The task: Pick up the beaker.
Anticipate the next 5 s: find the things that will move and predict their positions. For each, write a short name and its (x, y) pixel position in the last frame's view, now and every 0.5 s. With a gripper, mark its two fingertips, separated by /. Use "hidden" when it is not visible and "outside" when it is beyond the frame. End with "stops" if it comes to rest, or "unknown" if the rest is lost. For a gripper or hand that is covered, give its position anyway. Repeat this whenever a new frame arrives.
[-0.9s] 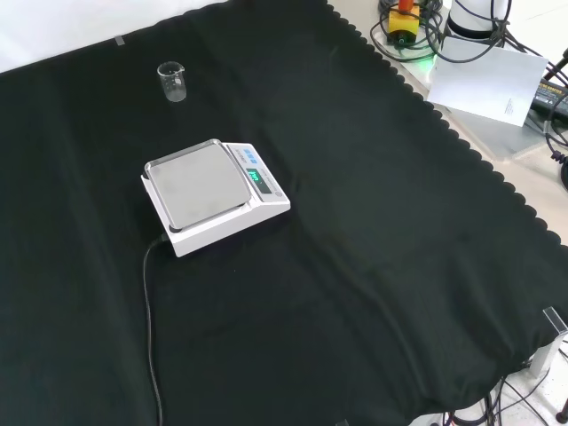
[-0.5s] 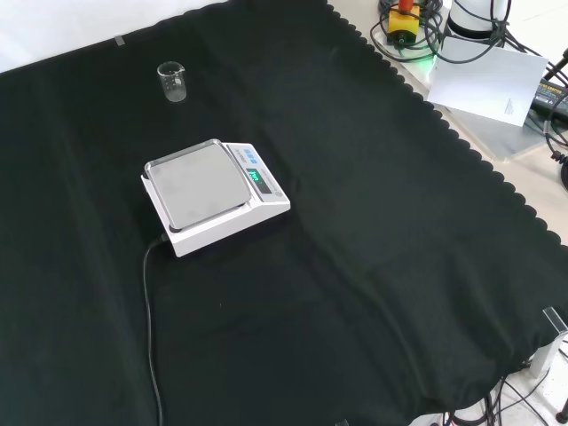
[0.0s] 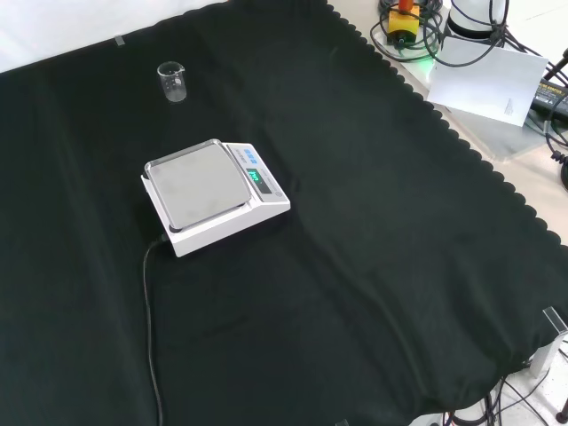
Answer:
robot gripper: outside outside outside outside (166, 10)/(205, 13) (159, 21)/(194, 22) (153, 31)/(185, 31) (149, 40)/(183, 42) (145, 49)/(182, 52) (142, 59)/(180, 62) (143, 71)/(179, 70)

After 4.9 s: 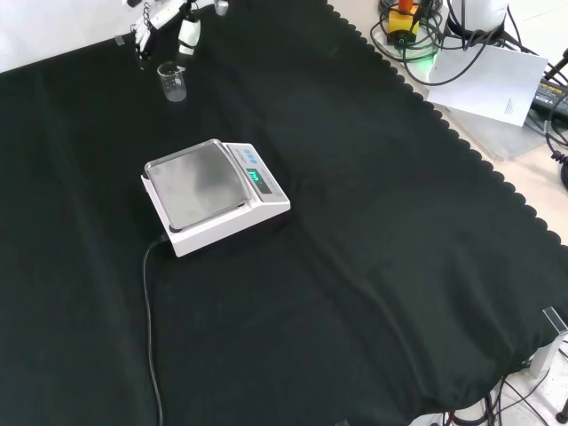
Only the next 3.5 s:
small glass beaker: (173, 82) (173, 82) (173, 82) (173, 82) (173, 82) (171, 82) (166, 70) (163, 51)
robot gripper: (143, 69)/(178, 68) (146, 76)/(181, 75) (148, 81)/(183, 80) (148, 82)/(184, 82) (151, 83)/(184, 82) (154, 84)/(180, 81) (150, 73)/(176, 70) (147, 52)/(174, 50)

